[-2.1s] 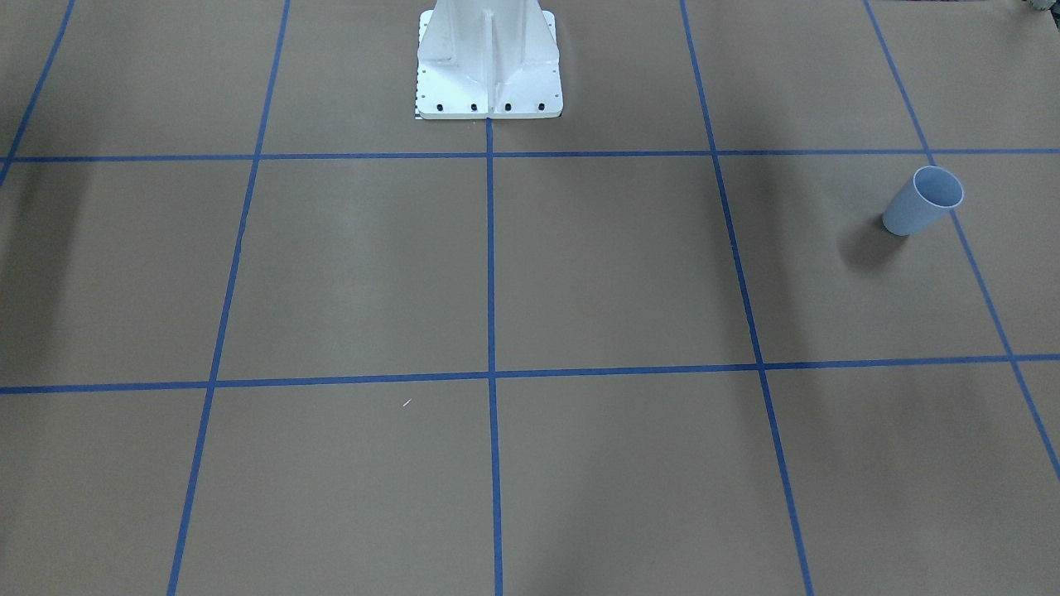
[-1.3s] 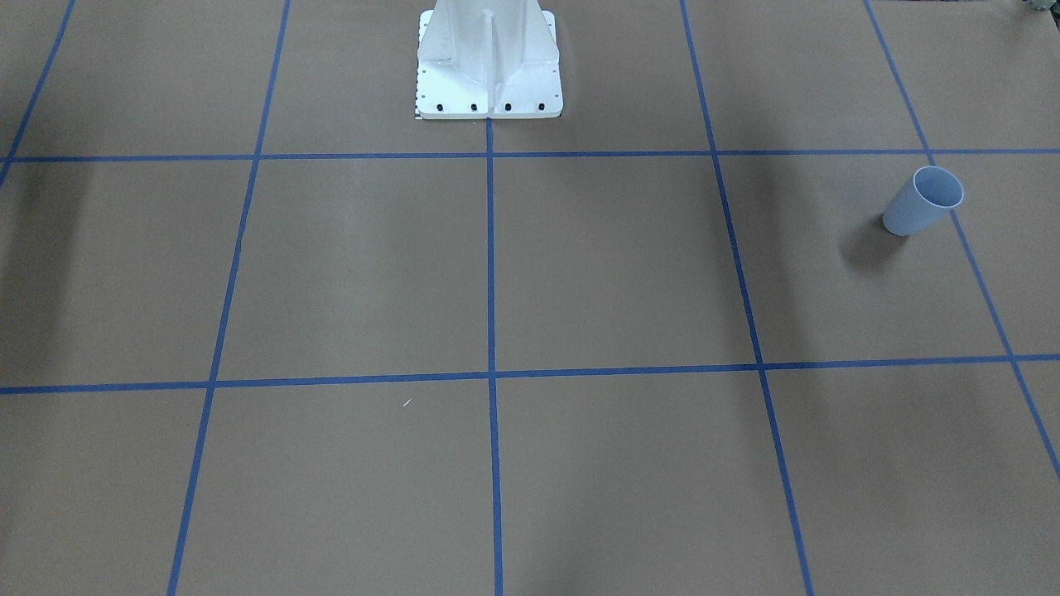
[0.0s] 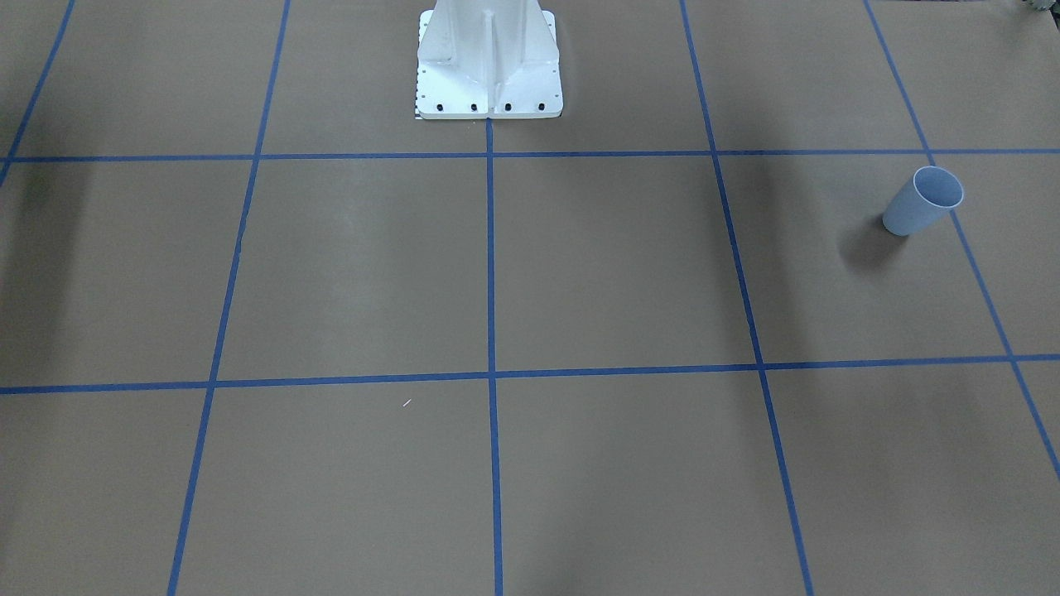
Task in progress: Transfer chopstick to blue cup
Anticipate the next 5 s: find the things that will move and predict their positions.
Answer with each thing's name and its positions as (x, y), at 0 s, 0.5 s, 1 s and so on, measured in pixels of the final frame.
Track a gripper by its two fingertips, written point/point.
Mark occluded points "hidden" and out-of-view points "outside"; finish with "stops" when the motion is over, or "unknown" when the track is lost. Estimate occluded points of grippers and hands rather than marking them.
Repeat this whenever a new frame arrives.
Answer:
blue cup: (921, 202) (921, 202) (921, 202) (921, 202) (921, 202) (921, 202) (921, 202) (921, 202) (917, 202) (886, 219) (838, 246)
robot's left gripper: outside outside outside/(1012, 193) (1015, 189)/(969, 181) (996, 186)/(952, 176) (978, 187)/(934, 176) (977, 194)/(933, 184) (975, 202)/(934, 193) (959, 205)/(937, 201) (934, 194)/(932, 194) (897, 231)/(895, 231)

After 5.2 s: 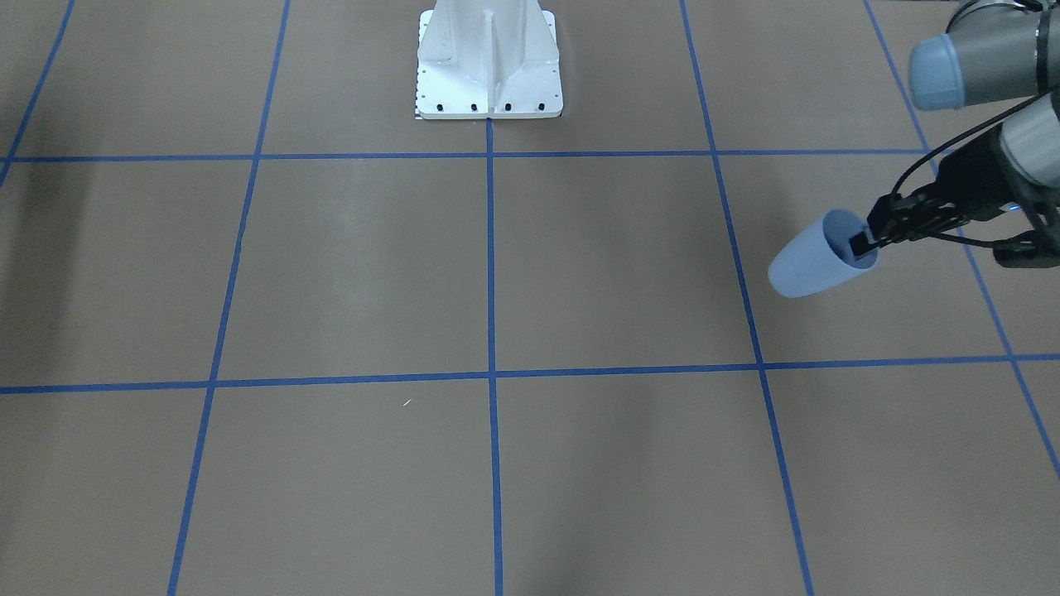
blue cup: (821, 255) (705, 273) (588, 290) (496, 305) stops
robot's left gripper: (855, 249)/(852, 249) (638, 275)/(635, 276) (542, 292)/(539, 292) (525, 295)/(522, 295) (525, 292)/(519, 294) (541, 281)/(500, 287) (582, 280)/(518, 287) (590, 281)/(525, 288) (592, 281)/(527, 286) stops

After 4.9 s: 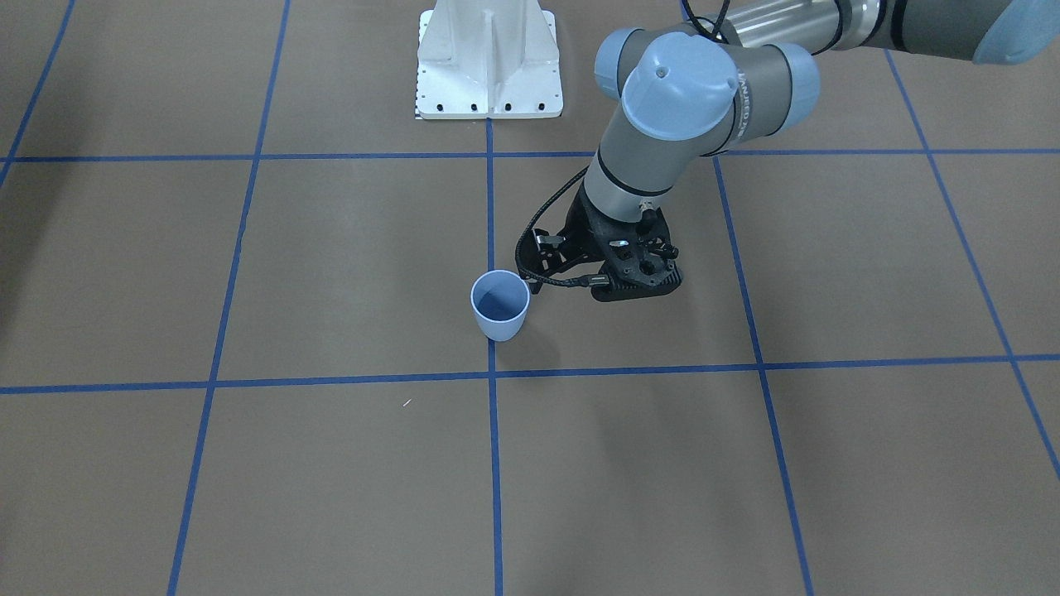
robot's left gripper: (599, 281)/(535, 287) (601, 281)/(536, 287) (605, 282)/(541, 288) (606, 281)/(542, 288) (615, 273)/(552, 278) stops

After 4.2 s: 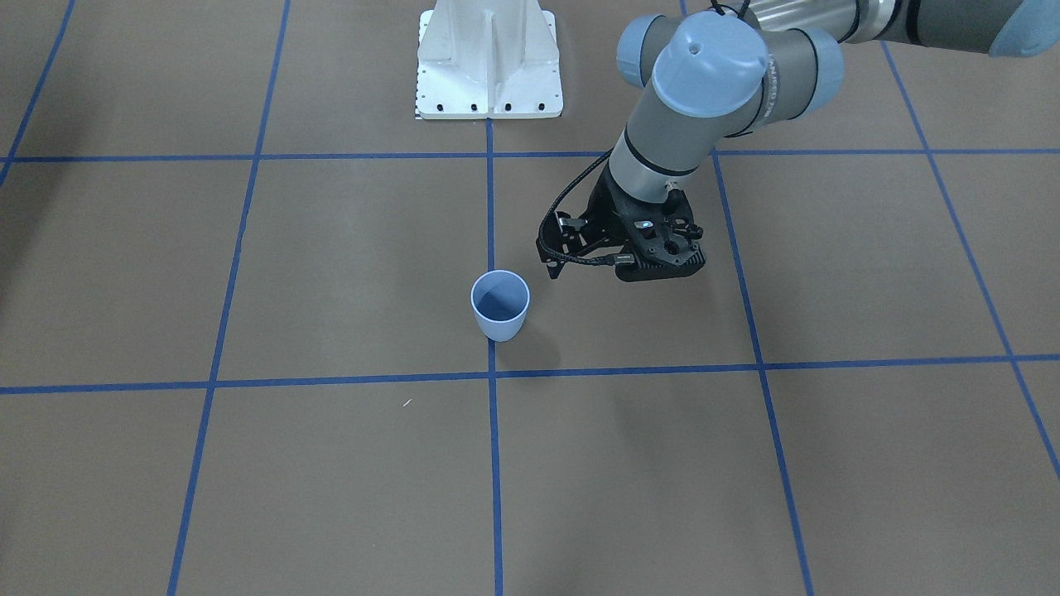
pink chopstick: hidden hidden hidden hidden hidden hidden hidden (236, 233) (394, 214) (471, 209) (506, 215)
robot's left gripper: (617, 267)/(553, 272) (616, 267)/(553, 271) (619, 268)/(555, 273) (621, 269)/(558, 274) (635, 275)/(572, 281) (727, 306)/(662, 308) (826, 318)/(761, 316) (916, 324)/(851, 318) (944, 332)/(880, 325) stops
robot's right gripper: outside outside outside outside outside outside outside (255, 155)/(249, 152) (426, 135)/(420, 133) (497, 134)/(491, 132) (524, 153)/(518, 151)

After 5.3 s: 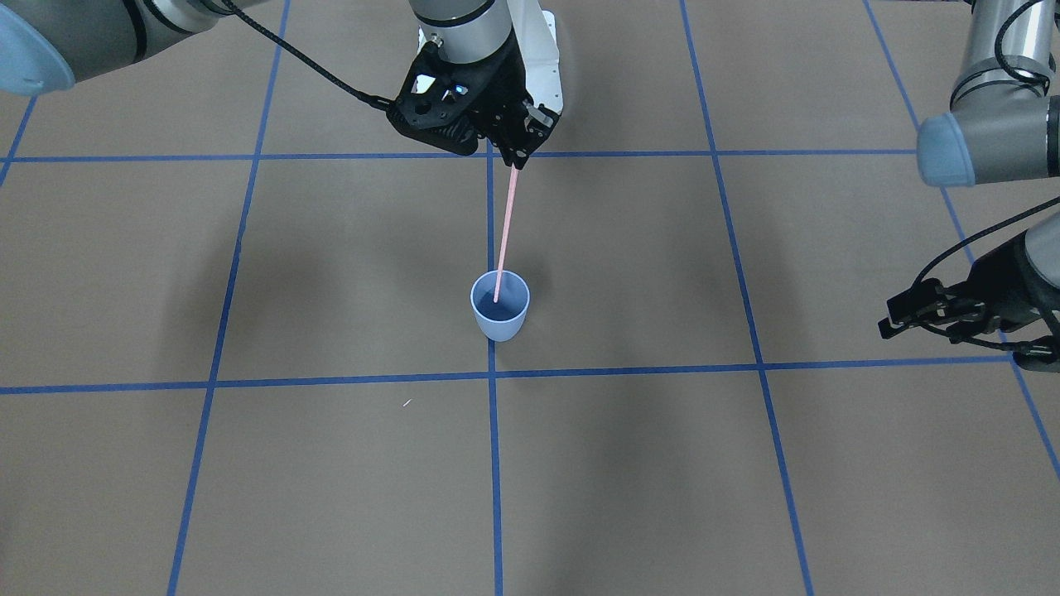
pink chopstick: (507, 225) (509, 240) (510, 254) (513, 260) stops
robot's left gripper: (947, 338)/(883, 331) (952, 338)/(888, 333) (955, 339)/(891, 333) (955, 338)/(890, 332) (963, 336)/(897, 329) outside/(1019, 326) outside outside outside stops
robot's right gripper: (523, 163)/(517, 161) (528, 179)/(523, 177) (526, 192)/(520, 190) (533, 209)/(482, 191) (427, 256)/(369, 228) (168, 294)/(101, 276) outside outside outside outside outside

